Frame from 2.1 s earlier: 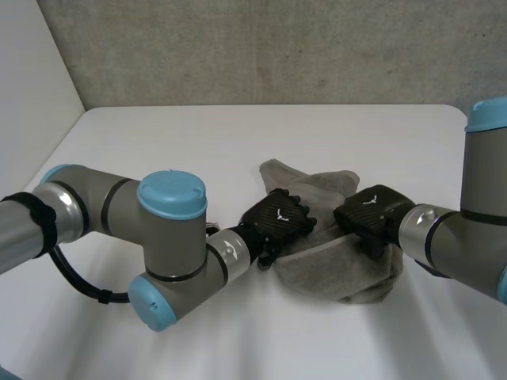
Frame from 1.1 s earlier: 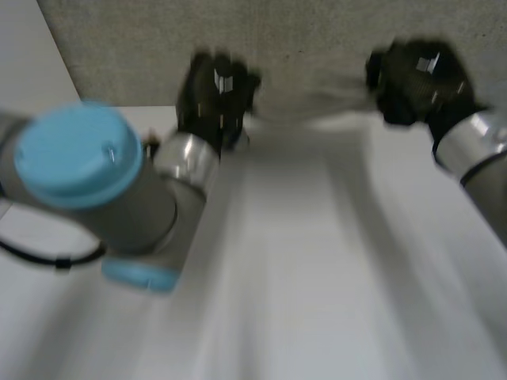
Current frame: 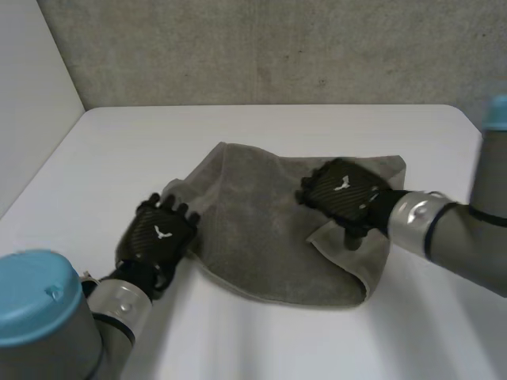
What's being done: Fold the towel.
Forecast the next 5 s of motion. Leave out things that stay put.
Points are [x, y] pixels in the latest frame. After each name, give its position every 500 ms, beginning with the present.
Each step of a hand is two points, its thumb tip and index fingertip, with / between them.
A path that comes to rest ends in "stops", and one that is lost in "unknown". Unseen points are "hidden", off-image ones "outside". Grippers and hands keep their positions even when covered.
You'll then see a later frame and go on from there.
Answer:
gray towel: [287, 222] [287, 222] [287, 222] [287, 222] [287, 222] [292, 209] [294, 208] [300, 201] [269, 144] [259, 159] [251, 89]
left hand: [161, 291]/[195, 218] [166, 278]/[208, 211] [170, 277]/[208, 211] [169, 277]/[206, 210] [171, 272]/[202, 211] [169, 259]/[196, 208] [183, 248]/[201, 211] [168, 223]/[178, 189] [100, 88]/[109, 59] [106, 86]/[115, 54] [108, 97]/[114, 66]
right hand: [352, 246]/[299, 197] [341, 268]/[299, 241] [342, 258]/[304, 235] [358, 255]/[318, 227] [365, 253]/[328, 223] [427, 230]/[406, 201] [445, 230]/[427, 203] [460, 221]/[442, 192] outside [417, 97]/[403, 69] [409, 87]/[389, 47]

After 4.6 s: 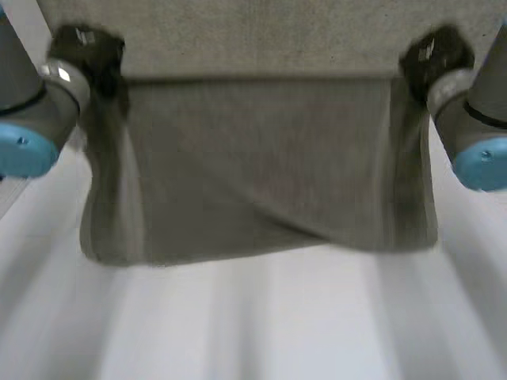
gray towel: [258, 166] [250, 70] [249, 181] [275, 212] [268, 210] [262, 207] [262, 207] [274, 209] [310, 216] [284, 217] [279, 218]
left hand: [112, 93]/[120, 60] [107, 98]/[113, 67] [116, 233]/[132, 194] [100, 241]/[124, 196] [134, 211]/[156, 156] [154, 194]/[173, 130] [129, 221]/[143, 154] [140, 223]/[146, 151] [140, 225]/[147, 152] [142, 227]/[149, 153] [179, 234]/[194, 174]
right hand: [417, 97]/[403, 69] [407, 85]/[385, 42] [407, 231]/[377, 192] [481, 226]/[444, 186] [439, 209]/[412, 163] [407, 205]/[386, 151] [411, 241]/[390, 183] [433, 234]/[415, 200] [456, 231]/[439, 194] [315, 235]/[285, 180] [323, 255]/[295, 194]

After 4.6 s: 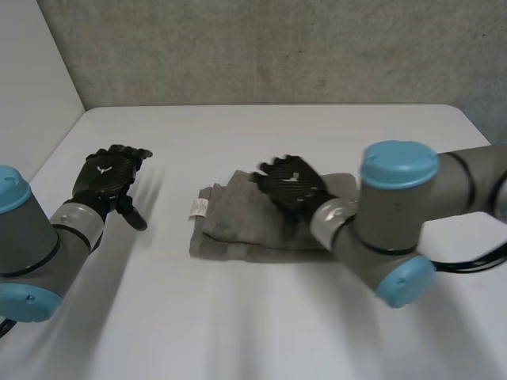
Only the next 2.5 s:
gray towel: [279, 218] [279, 218] [279, 218] [279, 218] [283, 223] [294, 240]
left hand: [143, 227]/[150, 154] [188, 236]/[206, 179] [213, 244]/[236, 200] [207, 255]/[230, 213] [202, 242]/[223, 183] [199, 184]/[212, 95]
right hand: [287, 236]/[254, 177] [332, 259]/[305, 198] [361, 264]/[339, 214] [366, 251]/[346, 220] [352, 244]/[331, 211] [314, 223]/[282, 188]

